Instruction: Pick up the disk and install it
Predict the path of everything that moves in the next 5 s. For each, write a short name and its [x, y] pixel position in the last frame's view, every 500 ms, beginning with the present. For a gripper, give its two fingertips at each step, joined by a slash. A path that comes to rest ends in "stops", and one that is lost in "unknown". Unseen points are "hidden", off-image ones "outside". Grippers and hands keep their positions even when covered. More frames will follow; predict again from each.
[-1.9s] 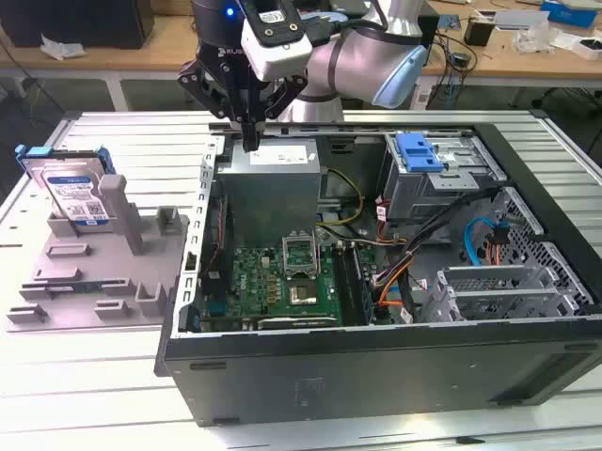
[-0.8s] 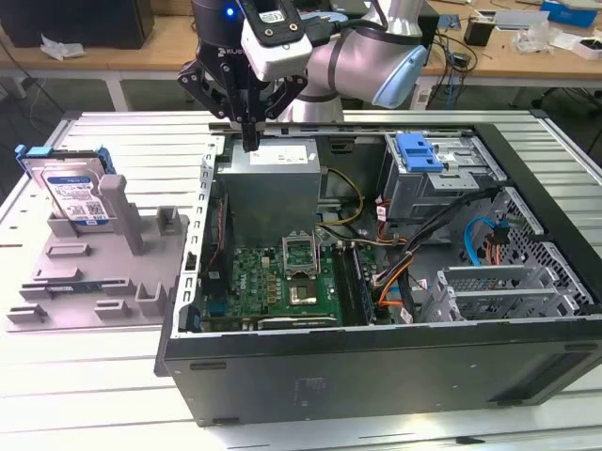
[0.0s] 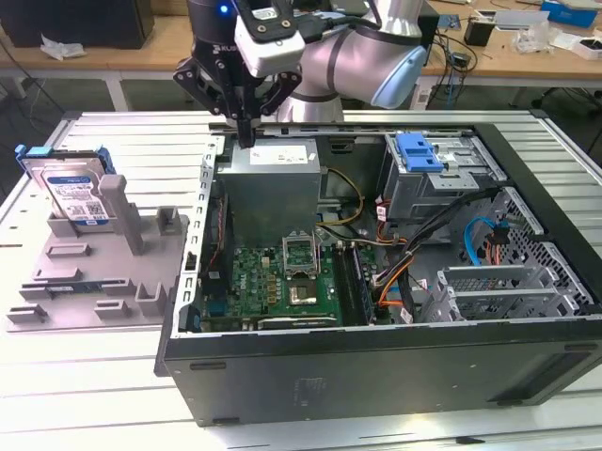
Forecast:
gripper: [248, 146]/[247, 146] [230, 141]/[229, 141] [213, 138]/[213, 138] [198, 135]/[197, 135] [181, 132]/[180, 132] [160, 128]/[160, 128] [138, 124]/[137, 124] [116, 121]/[116, 121] [95, 120]/[95, 120] [78, 118]/[78, 118] [59, 117]/[58, 117]

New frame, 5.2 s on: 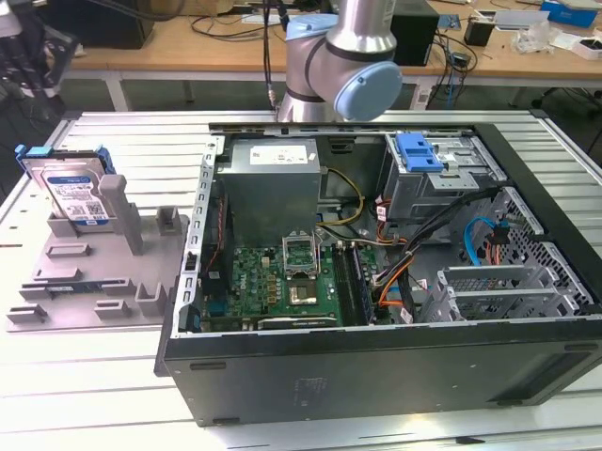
gripper: [52, 116]/[51, 116] [40, 115]/[40, 115] [40, 115]/[40, 115] [40, 115]/[40, 115] [40, 115]/[40, 115] [39, 116]/[39, 116] [37, 116]/[37, 116] [36, 117]/[35, 117] [48, 114]/[20, 120] [49, 113]/[15, 121] [48, 113]/[14, 122]

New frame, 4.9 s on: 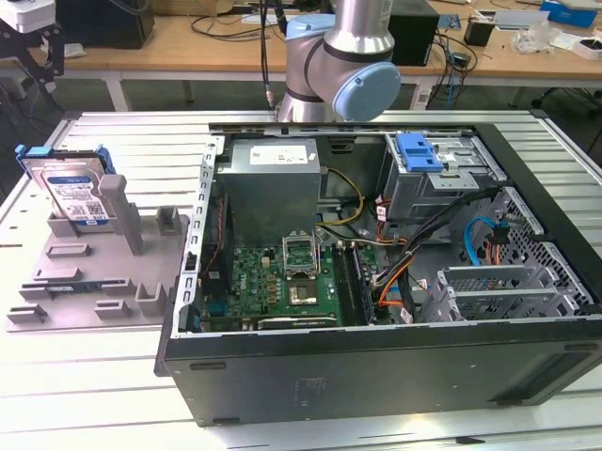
gripper: [48, 113]/[14, 122] [47, 112]/[14, 123] [45, 112]/[14, 124] [44, 112]/[14, 125] [42, 112]/[15, 126] [40, 112]/[15, 127] [38, 112]/[17, 127] [37, 112]/[18, 128] [35, 112]/[19, 129] stops

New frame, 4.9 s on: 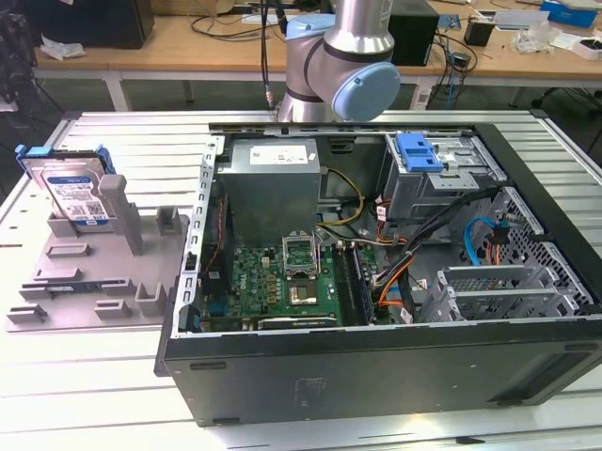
gripper: [32, 113]/[22, 130] [32, 113]/[22, 130] [32, 114]/[22, 130] [34, 117]/[24, 134] [37, 122]/[27, 138] [39, 127]/[30, 143] [41, 129]/[31, 145] [42, 130]/[31, 147] stops

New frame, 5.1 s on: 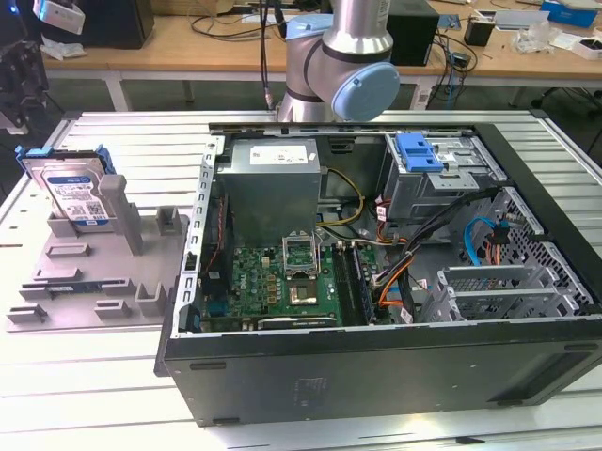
gripper: [43, 134]/[32, 151] [44, 137]/[34, 154] [46, 140]/[36, 157] [46, 143]/[36, 160] [46, 145]/[36, 161] [46, 146]/[36, 163] [48, 148]/[38, 165] [48, 150]/[38, 167] [49, 152]/[39, 169] stops

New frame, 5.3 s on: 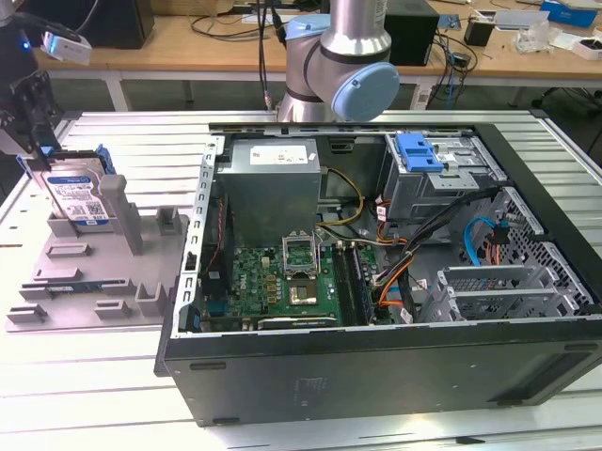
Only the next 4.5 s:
gripper: [51, 156]/[41, 173] [52, 158]/[42, 175] [52, 159]/[43, 177] [53, 161]/[43, 178] [54, 162]/[44, 179] [54, 164]/[45, 181] [55, 165]/[46, 182] stops

